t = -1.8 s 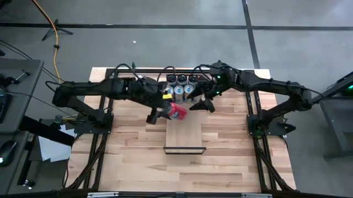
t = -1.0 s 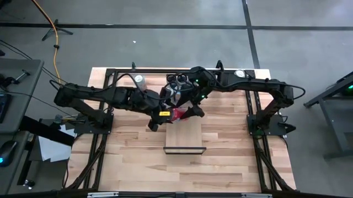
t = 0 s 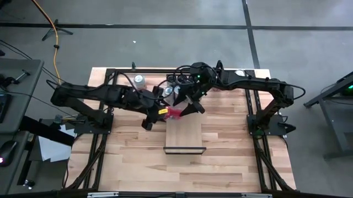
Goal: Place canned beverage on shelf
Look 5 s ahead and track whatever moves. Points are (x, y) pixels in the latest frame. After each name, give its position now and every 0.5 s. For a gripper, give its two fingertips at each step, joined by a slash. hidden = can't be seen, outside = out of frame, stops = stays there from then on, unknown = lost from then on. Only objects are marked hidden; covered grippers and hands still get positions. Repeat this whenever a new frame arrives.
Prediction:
red beverage can: (173, 112) (172, 111) (176, 111) (176, 113) (176, 113) (195, 110) (197, 116) (188, 106) (180, 106) stops
robot's left gripper: (170, 105)/(167, 115) (168, 103)/(165, 114) (174, 104)/(171, 114) (177, 105)/(173, 115) (177, 104)/(173, 116) (159, 97)/(159, 109) (154, 98)/(158, 105) (166, 94)/(169, 106) (172, 97)/(174, 109) (173, 100)/(174, 112) (177, 103)/(177, 113)
robot's right gripper: (180, 115)/(174, 106) (178, 113)/(173, 102) (179, 119)/(173, 107) (179, 123)/(174, 113) (180, 122)/(175, 114) (198, 118)/(195, 110) (205, 133)/(204, 126) (184, 110)/(187, 101) (176, 115)/(177, 105) stops

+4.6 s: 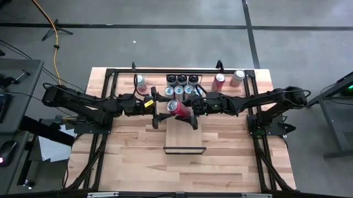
red beverage can: (179, 108) (179, 108) (180, 108) (180, 108) (180, 108) (180, 108) (183, 104) (189, 99) (188, 98) (188, 96) (188, 87)
robot's left gripper: (174, 101)/(175, 113) (177, 103)/(177, 113) (177, 102)/(177, 109) (176, 102)/(177, 110) (181, 99)/(182, 112) (182, 100)/(183, 112) (177, 95)/(179, 104) (178, 97)/(178, 99) (162, 84)/(165, 91) (166, 88)/(168, 97) (173, 85)/(174, 94)
robot's right gripper: (176, 117)/(176, 106) (176, 117)/(176, 107) (176, 117)/(176, 107) (176, 117)/(176, 107) (176, 118)/(176, 107) (176, 118)/(176, 107) (183, 112)/(184, 100) (187, 107)/(190, 96) (186, 106)/(188, 95) (185, 105)/(187, 94) (187, 95)/(188, 83)

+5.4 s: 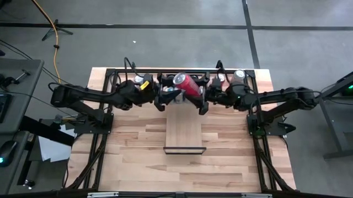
red beverage can: (187, 85) (185, 87) (186, 87) (184, 86) (176, 89) (167, 108) (173, 110) stops
robot's left gripper: (181, 80)/(181, 90) (184, 80)/(185, 91) (184, 78)/(185, 86) (185, 78)/(186, 86) (174, 83)/(176, 91) (166, 102)/(168, 110) (174, 106)/(176, 112) (174, 105)/(176, 113) (173, 105)/(176, 114) (173, 105)/(177, 114) (168, 96)/(171, 106)
robot's right gripper: (185, 94)/(186, 82) (183, 97)/(184, 85) (183, 97)/(183, 86) (183, 97)/(184, 85) (200, 98)/(203, 83) (207, 94)/(212, 80) (202, 96)/(207, 82) stops

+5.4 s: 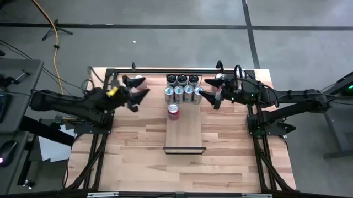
robot's left gripper: (146, 79)/(149, 88) (142, 82)/(142, 83) (142, 81)/(142, 81) (142, 80)/(142, 80) (142, 80)/(142, 80) (142, 80)/(142, 80) (142, 80)/(142, 80) (142, 79)/(142, 79) (141, 78)/(141, 78) (152, 103)/(152, 103) (163, 111)/(163, 111)
robot's right gripper: (199, 91)/(204, 81) (192, 96)/(197, 86) (189, 113)/(190, 111) (182, 121)/(182, 121) (180, 120)/(180, 120) (179, 120)/(179, 120) (175, 119)/(175, 119) (175, 111)/(175, 111) (173, 111)/(173, 111) (181, 107)/(181, 107) (178, 106)/(178, 106)

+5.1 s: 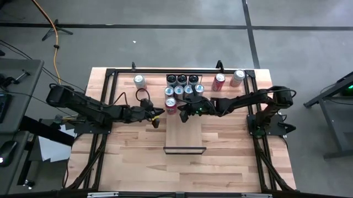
robot's left gripper: (164, 110)/(164, 110) (163, 106)/(163, 106) (165, 111)/(165, 111) (166, 108)/(166, 108) (165, 107)/(165, 107) (165, 112)/(165, 112) (165, 106)/(165, 106) (165, 104)/(165, 104) (164, 102)/(164, 102) (156, 102)/(156, 102) (148, 93)/(148, 93)

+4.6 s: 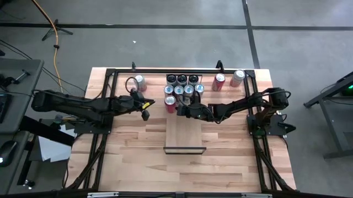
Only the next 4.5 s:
robot's left gripper: (154, 101)/(154, 101) (148, 91)/(148, 91) (148, 83)/(148, 83) (148, 80)/(148, 80) (146, 77)/(147, 77) (144, 74)/(145, 75) stops
robot's right gripper: (176, 108)/(176, 108) (175, 108)/(175, 108) (195, 94)/(195, 94) (220, 79)/(220, 79) (217, 80)/(217, 80) (219, 77)/(220, 76) (213, 78)/(222, 75) (216, 73)/(227, 71) (214, 80)/(225, 77) (215, 82)/(224, 80)

